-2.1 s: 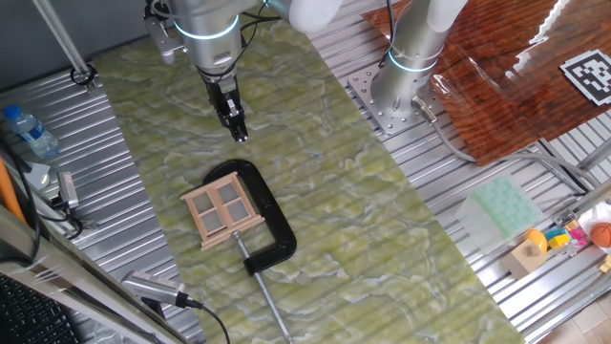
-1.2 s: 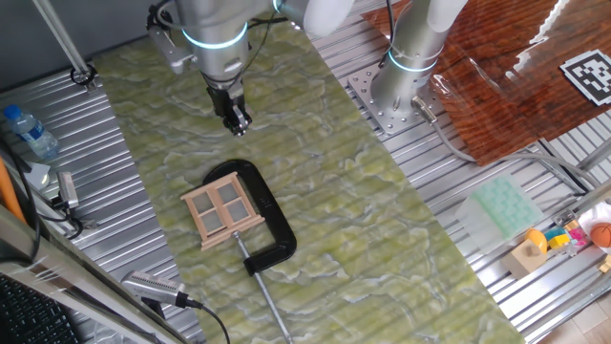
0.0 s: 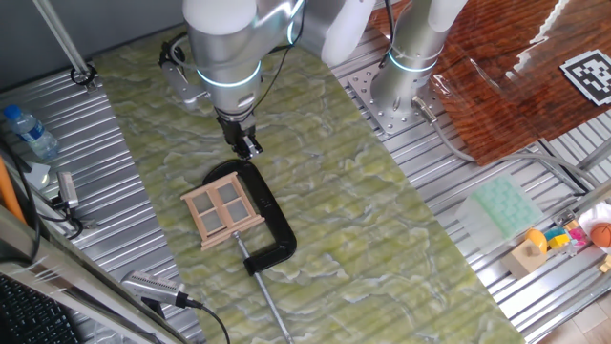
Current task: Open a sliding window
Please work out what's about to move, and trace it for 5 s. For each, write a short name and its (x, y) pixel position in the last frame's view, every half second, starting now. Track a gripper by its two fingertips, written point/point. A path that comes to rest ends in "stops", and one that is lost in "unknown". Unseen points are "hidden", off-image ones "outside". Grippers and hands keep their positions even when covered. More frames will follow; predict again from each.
gripper: (242, 156)/(242, 156) (241, 157)/(241, 157) (241, 157)/(241, 157) (241, 158)/(241, 158) (242, 159)/(242, 159) (238, 167)/(238, 167) (230, 179)/(230, 179) (228, 184)/(228, 184) (228, 189)/(228, 189) (230, 193)/(230, 193) (230, 196)/(230, 196)

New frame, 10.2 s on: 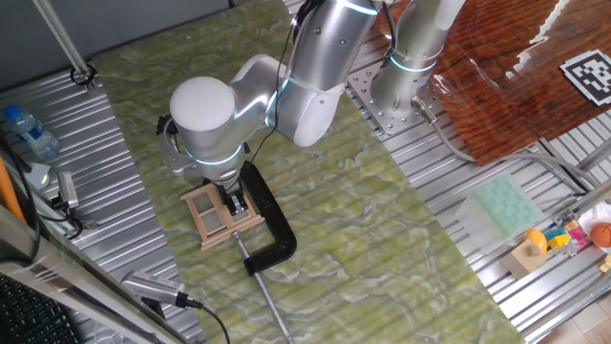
gripper: (234, 206)/(234, 206) (234, 206)/(234, 206) (234, 205)/(234, 205) (233, 204)/(233, 204) (232, 204)/(232, 204) (231, 203)/(231, 203) (231, 202)/(231, 202) (230, 200)/(230, 200) stops

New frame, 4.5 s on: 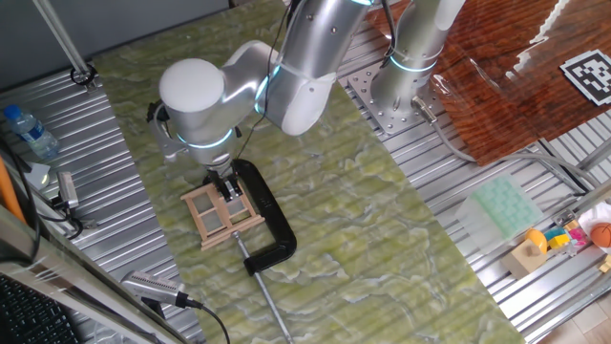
gripper: (228, 194)/(228, 194) (230, 196)/(230, 196) (232, 202)/(232, 202) (233, 208)/(233, 208) (232, 211)/(232, 211) (233, 210)/(233, 210) (231, 210)/(231, 210) (231, 211)/(231, 211) (233, 211)/(233, 211) (238, 217)/(238, 217) (238, 218)/(238, 218)

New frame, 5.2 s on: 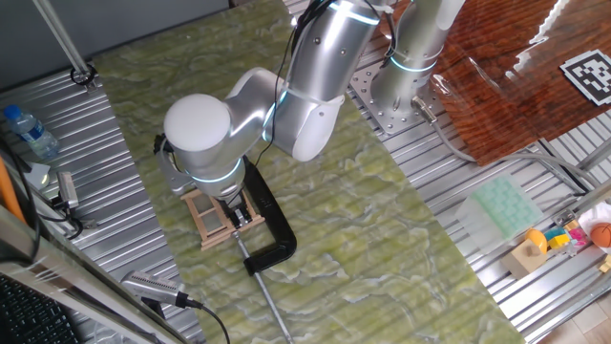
gripper: (238, 217)/(238, 217) (238, 217)/(238, 217) (238, 217)/(238, 217) (236, 215)/(236, 215) (236, 214)/(236, 214) (234, 214)/(234, 214) (234, 212)/(234, 212) (232, 210)/(232, 210) stops

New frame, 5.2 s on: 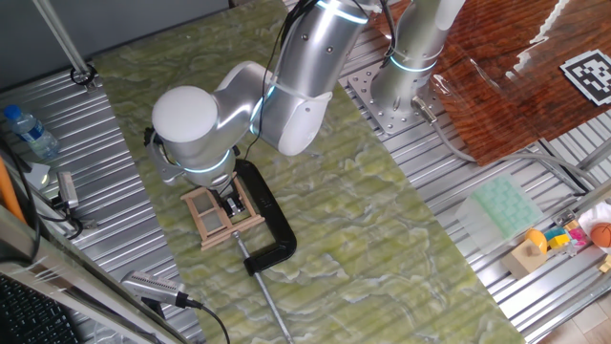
gripper: (231, 206)/(231, 206) (231, 208)/(231, 208) (230, 209)/(230, 209) (229, 208)/(229, 208) (228, 207)/(228, 207) (227, 208)/(227, 208) (216, 200)/(216, 200) stops

